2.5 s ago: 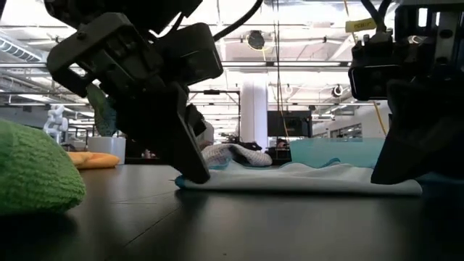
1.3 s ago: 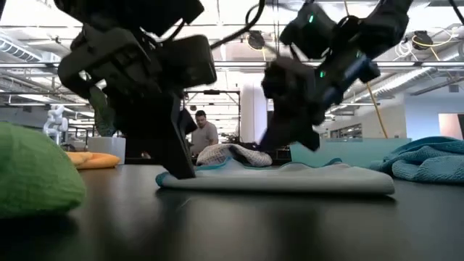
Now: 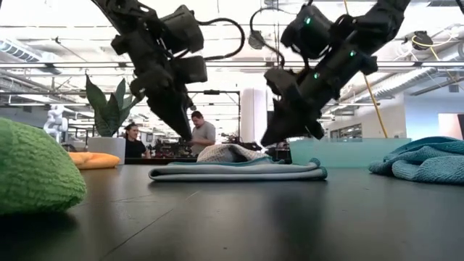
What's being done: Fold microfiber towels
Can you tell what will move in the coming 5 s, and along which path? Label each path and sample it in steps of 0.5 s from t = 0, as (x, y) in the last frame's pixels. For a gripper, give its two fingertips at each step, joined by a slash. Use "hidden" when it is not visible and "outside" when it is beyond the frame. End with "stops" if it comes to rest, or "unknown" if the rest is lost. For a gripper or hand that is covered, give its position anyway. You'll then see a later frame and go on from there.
beige waffle towel: (234, 155) (234, 155) (234, 155) (234, 155) (234, 155) (234, 155) (234, 150) (230, 121) (234, 109) (243, 106) (211, 134)
left gripper: (187, 140)/(191, 138) (185, 150)/(190, 149) (183, 160)/(188, 160) (182, 163)/(188, 162) (194, 129)/(199, 128) (218, 129)/(220, 127) (225, 144)/(218, 141) (218, 86)/(220, 84) outside outside (168, 83)/(175, 79)
right gripper: (266, 146)/(261, 144) (269, 154)/(264, 151) (273, 161)/(267, 159) (278, 164)/(267, 157) (284, 128)/(278, 124) (329, 84)/(323, 80) (365, 81)/(359, 78) (383, 61)/(375, 57) (398, 48)/(390, 43) (412, 40)/(404, 32) (425, 77)/(415, 51)

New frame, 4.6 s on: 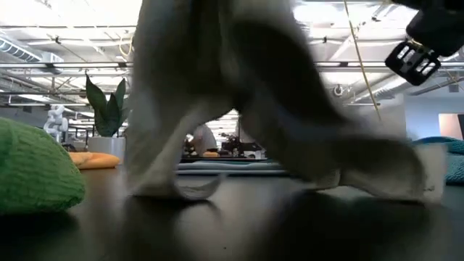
beige waffle towel: (245, 105) (203, 141) (200, 141) (201, 139) (202, 136) (205, 133) (217, 130) (229, 127) (229, 128) (232, 123) (225, 124)
left gripper: outside (168, 83)/(175, 79) (160, 83)/(167, 78) (165, 61)/(171, 56) (170, 38)/(176, 33) (187, 20)/(191, 18) (248, 25)/(245, 37) (310, 29)/(300, 55) (310, 38)/(305, 44) (296, 15)/(291, 22) (256, 14)/(257, 16)
right gripper: (415, 38)/(407, 30) (428, 86)/(417, 56) (377, 148)/(365, 116) (372, 141)/(361, 117) (367, 134)/(357, 117) (359, 119)/(352, 110) (340, 75)/(339, 75) (320, 30)/(326, 39) (312, 35)/(318, 43) (313, 34)/(325, 52) (346, 101)/(346, 105)

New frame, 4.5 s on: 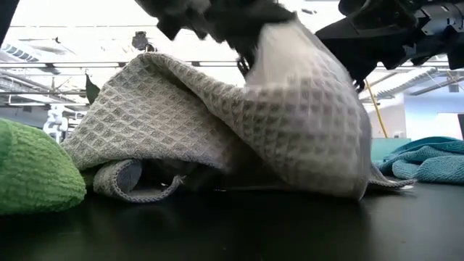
beige waffle towel: (232, 123) (225, 124) (217, 125) (215, 128) (264, 89) (266, 81) (268, 78) (257, 90) (254, 103) (263, 70) (239, 114)
left gripper: (296, 15)/(291, 22) (256, 14)/(257, 16) (216, 12)/(223, 11) (207, 16)/(219, 13) outside outside outside outside outside outside outside
right gripper: (313, 34)/(325, 52) (346, 101)/(346, 105) (379, 169)/(368, 158) (378, 182)/(367, 174) (389, 41)/(381, 36) outside outside outside outside outside outside

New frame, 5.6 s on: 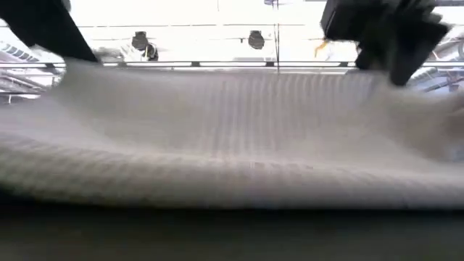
gray towel with teal trim: hidden (235, 167) (235, 167) (235, 167) (234, 166) (233, 165) (233, 165) (234, 165) (231, 165) (225, 165) (219, 165)
beige waffle towel: (232, 144) (232, 167) (232, 181) (232, 183) (234, 181) stops
left gripper: (92, 66)/(100, 63) (120, 115)/(127, 112) (135, 127)/(141, 124) (128, 147)/(134, 144) (127, 169)/(134, 166) (143, 136)/(151, 134) (196, 126)/(203, 123) (236, 153)/(242, 150) (228, 157)/(235, 155) (204, 144)/(210, 142) (180, 131)/(184, 129)
right gripper: (399, 86)/(392, 82) (361, 124)/(354, 122) (364, 142)/(340, 118) (379, 157)/(361, 144) (363, 172)/(356, 169) (376, 147)/(370, 144) (368, 121)/(362, 117) (359, 118)/(353, 113) (368, 126)/(361, 121) (375, 135)/(369, 130) (383, 145)/(376, 140)

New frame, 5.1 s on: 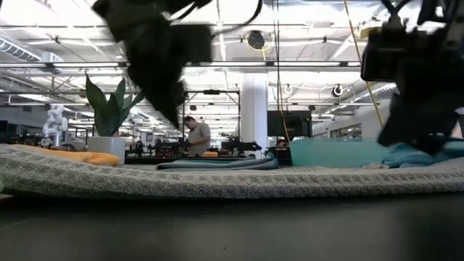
beige waffle towel: (236, 181) (224, 180) (268, 180) (279, 180) (279, 180) (279, 180) (279, 180) (283, 186) (297, 197) stops
green towel: hidden (2, 194) (5, 186) stops
teal towel: (423, 160) (429, 161) (432, 160) (433, 159) (433, 159) (433, 159) (433, 159) (433, 159) hidden hidden (433, 159)
left gripper: (175, 128)/(179, 127) (123, 162)/(133, 158) (138, 114)/(175, 107) (157, 92)/(202, 90) (179, 89)/(216, 93) (208, 116)/(213, 114) (200, 127)/(206, 124) (169, 172)/(176, 169) (142, 179)/(153, 176) (202, 141)/(210, 138) (224, 135)/(230, 133)
right gripper: (384, 146)/(378, 141) (374, 174)/(366, 170) (374, 149)/(367, 145) (368, 142)/(361, 137) (359, 139)/(351, 133) (336, 125)/(327, 117) (299, 131)/(285, 121) (349, 184)/(310, 168) (444, 174)/(389, 149) (400, 110)/(375, 98) (378, 79)/(371, 75)

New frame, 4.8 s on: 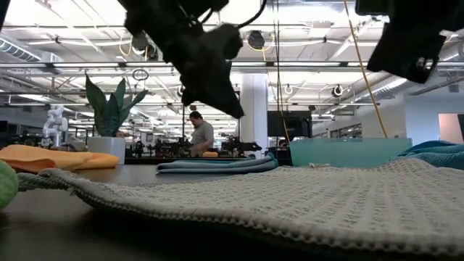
gray towel with teal trim: (218, 165) (218, 165) (217, 165) (208, 165) (198, 164) (193, 164) stops
beige waffle towel: (297, 199) (297, 199) (297, 199) (297, 199) (297, 199) (297, 199) (300, 196) (319, 181) stops
left gripper: (237, 118)/(244, 115) (204, 161)/(209, 159) (202, 163)/(208, 162) (209, 140)/(215, 137) (215, 116)/(221, 113) (225, 123)/(233, 117) (217, 162)/(227, 156) (244, 113)/(253, 106) (226, 96)/(239, 90) (205, 131)/(233, 131) (190, 178)/(224, 172)
right gripper: (374, 72)/(367, 68) (384, 90)/(377, 86) (373, 88)/(366, 83) (385, 115)/(378, 111) (397, 143)/(390, 139) (385, 166)/(378, 162) (349, 170)/(341, 166) (336, 148)/(329, 143) (420, 101)/(406, 88) outside outside

